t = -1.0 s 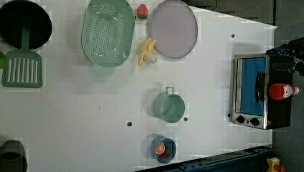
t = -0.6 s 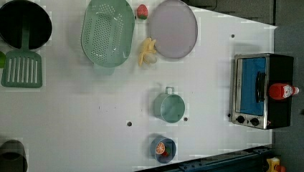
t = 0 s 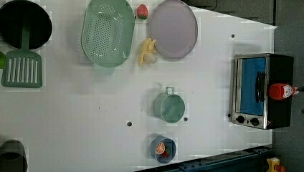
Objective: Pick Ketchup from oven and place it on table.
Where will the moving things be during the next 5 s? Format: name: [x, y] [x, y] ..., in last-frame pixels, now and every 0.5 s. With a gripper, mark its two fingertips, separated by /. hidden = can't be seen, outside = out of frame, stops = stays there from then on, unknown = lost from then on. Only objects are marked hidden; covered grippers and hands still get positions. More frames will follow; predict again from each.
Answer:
red ketchup bottle: [282, 91] [282, 91] [282, 91] [284, 93] [286, 92] [291, 88] [278, 76] [236, 92] [218, 92] [201, 92] [195, 91]
black robot gripper: [297, 89]/[303, 111] [299, 84]/[302, 109] [288, 79]/[290, 98] [289, 83]/[290, 100] [289, 85]/[290, 100] [293, 81]/[293, 96] [281, 68]/[284, 85] [236, 83]/[242, 99] [217, 84]/[223, 99] [199, 85]/[204, 98] [207, 74]/[213, 94]

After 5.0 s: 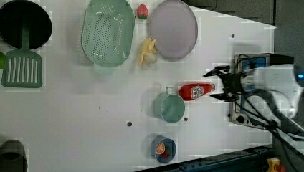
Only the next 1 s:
black robot gripper: [203, 76]/[209, 95] [246, 56]/[251, 80] outside

